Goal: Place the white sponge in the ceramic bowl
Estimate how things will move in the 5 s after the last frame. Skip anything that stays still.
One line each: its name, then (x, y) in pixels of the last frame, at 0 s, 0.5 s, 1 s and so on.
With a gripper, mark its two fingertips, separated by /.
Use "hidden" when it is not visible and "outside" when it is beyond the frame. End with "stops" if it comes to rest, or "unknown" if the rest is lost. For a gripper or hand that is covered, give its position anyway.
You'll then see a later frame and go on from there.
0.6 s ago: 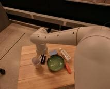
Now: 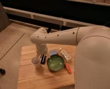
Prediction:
robot's right gripper: (38, 59)/(49, 57) (38, 58)/(49, 57) (38, 59)/(49, 57) (38, 59)/(49, 57) (42, 52)/(52, 51) (46, 45)/(56, 44) (47, 45)/(57, 45) (48, 47)/(57, 47) (50, 49)/(59, 49) (51, 49)/(59, 49) (52, 48)/(60, 48)

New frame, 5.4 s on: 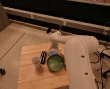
pale blue-white sponge: (53, 53) (53, 53) (53, 53) (53, 53) (54, 52) (56, 49) (54, 47) (53, 51) (53, 60) (53, 65) (55, 65)
robot's right gripper: (49, 51)/(57, 51) (48, 53)/(56, 53) (51, 53)/(55, 53) (52, 52)/(53, 52) (53, 51)/(53, 51) (53, 46)/(53, 46) (51, 45)/(52, 45) (51, 48)/(52, 48) (50, 58)/(51, 58) (47, 60)/(54, 58) (44, 60)/(56, 57)

